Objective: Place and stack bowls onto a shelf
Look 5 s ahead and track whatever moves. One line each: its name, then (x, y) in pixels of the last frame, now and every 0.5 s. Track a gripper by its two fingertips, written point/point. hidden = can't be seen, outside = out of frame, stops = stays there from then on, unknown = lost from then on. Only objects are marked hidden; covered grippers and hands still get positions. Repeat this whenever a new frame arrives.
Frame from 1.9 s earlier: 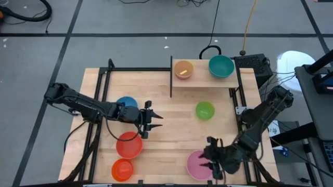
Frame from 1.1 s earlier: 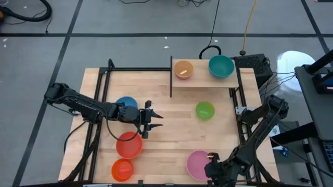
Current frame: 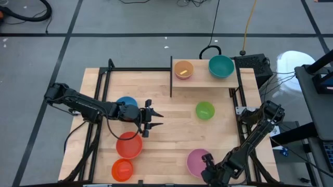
pink bowl: (200, 164) (201, 149) (203, 126) (204, 103) (215, 75) (225, 56) (226, 55) (225, 59) (224, 61) (222, 63) (222, 64)
robot's left gripper: (164, 117)/(163, 124) (164, 117)/(163, 124) (165, 119)/(164, 125) (166, 122)/(166, 128) stops
robot's right gripper: (205, 178)/(205, 178) (203, 163)/(203, 163) (203, 140)/(203, 140) (204, 117)/(204, 117) (211, 90)/(211, 90) (222, 68)/(222, 68) (219, 63)/(219, 63) (216, 69)/(216, 69) (215, 70)/(215, 70) (214, 72)/(215, 71) (214, 71)/(216, 68)

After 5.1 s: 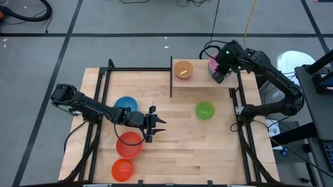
robot's left gripper: (166, 123)/(166, 130) (166, 123)/(166, 130) (166, 124)/(166, 130) (166, 124)/(166, 130) (166, 124)/(166, 130) (166, 124)/(165, 130) (156, 118)/(157, 124) (142, 114)/(143, 120) (136, 122)/(137, 127) (129, 142)/(126, 148) (123, 165)/(118, 170)
robot's right gripper: (215, 69)/(216, 67) (212, 70)/(212, 70) (217, 65)/(217, 65) (226, 68)/(226, 68) (226, 71)/(226, 71) (229, 71)/(229, 71) (220, 78)/(220, 78) (204, 96)/(204, 96) (194, 117)/(194, 117) (189, 130)/(189, 130) (186, 132)/(186, 132)

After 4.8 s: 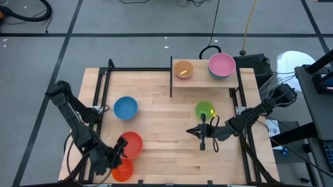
small orange bowl: (122, 170) (122, 170) (122, 170) (123, 167) (143, 159) (165, 132) (181, 87) (186, 54) (183, 48) (185, 65) (184, 65)
red bowl: (130, 145) (130, 145) (130, 145) (130, 142) (130, 139) stops
robot's left gripper: (128, 158)/(123, 163) (119, 173)/(114, 178) (115, 175)/(110, 180) (117, 173)/(116, 174) (139, 169)/(138, 169) (158, 141)/(158, 141) (175, 94)/(175, 94) (185, 65)/(185, 66) (182, 60)/(182, 60) (183, 72)/(183, 73) (182, 72)/(182, 73)
robot's right gripper: (186, 131)/(186, 131) (186, 137)/(186, 137) (183, 138)/(183, 138) (183, 138)/(183, 138) (184, 140)/(184, 140) (183, 144)/(183, 144) (182, 147)/(182, 147) stops

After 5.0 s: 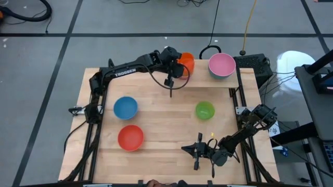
red bowl: (131, 138) (131, 138) (131, 138) (131, 138) (131, 138) (131, 138) (131, 138) (131, 138) (133, 134) (144, 133) (151, 131)
robot's left gripper: (182, 72)/(182, 73) (182, 69)/(181, 73) (182, 68)/(181, 75) (169, 92)/(169, 96) (158, 116)/(158, 119) (146, 132)/(146, 136) (130, 150)/(128, 155) (127, 145)/(124, 153) (128, 145)/(128, 146) (141, 145)/(141, 145) (147, 141)/(147, 142)
robot's right gripper: (182, 148)/(182, 148) (182, 148)/(182, 148) (182, 148)/(182, 148) (182, 148)/(182, 148) (174, 142)/(174, 142) (157, 141)/(157, 141) (159, 144)/(159, 144) (158, 144)/(158, 144) (159, 144)/(159, 144) (160, 142)/(160, 140) (164, 141)/(161, 135)

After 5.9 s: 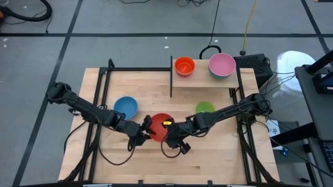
red bowl: (162, 127) (166, 117) (176, 105) (196, 84) (216, 60) (222, 54) (224, 57) (223, 60) stops
robot's left gripper: (157, 133)/(154, 137) (161, 119)/(159, 130) (158, 116)/(159, 126) (158, 119)/(160, 128) (164, 126)/(165, 133) (171, 130)/(172, 136) (171, 132)/(172, 138) stops
robot's right gripper: (165, 141)/(165, 141) (164, 131)/(164, 131) (170, 120)/(170, 120) (189, 98)/(189, 98) (206, 71)/(206, 71) (213, 62)/(213, 62) (212, 64)/(212, 64) (212, 64)/(213, 64) (213, 66)/(214, 65) stops

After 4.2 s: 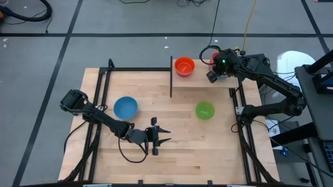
robot's right gripper: (213, 66)/(215, 64) (214, 66)/(214, 66) (213, 68)/(213, 68) (212, 67)/(214, 66) (213, 61)/(214, 60) (208, 60)/(208, 60) (211, 58)/(211, 58) (207, 80)/(207, 80) (197, 104)/(197, 104) (195, 117)/(195, 117) (199, 121)/(199, 121)

